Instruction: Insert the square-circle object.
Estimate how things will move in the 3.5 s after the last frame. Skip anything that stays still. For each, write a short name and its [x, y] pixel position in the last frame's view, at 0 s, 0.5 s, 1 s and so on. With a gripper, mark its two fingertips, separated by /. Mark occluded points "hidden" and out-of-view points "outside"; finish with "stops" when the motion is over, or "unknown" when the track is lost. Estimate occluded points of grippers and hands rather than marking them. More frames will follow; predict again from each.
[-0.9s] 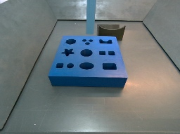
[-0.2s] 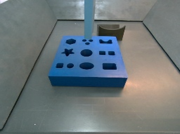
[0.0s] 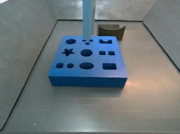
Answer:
light blue two-pronged square-circle peg: [89, 7] [89, 7] [89, 7] [87, 12] [76, 24] [63, 40] [63, 43] [63, 46]
robot gripper: outside outside outside [84, 2]/[86, 0] [73, 15]/[75, 12] [58, 33]/[61, 28] [58, 36]/[61, 31] [58, 39]/[61, 35]

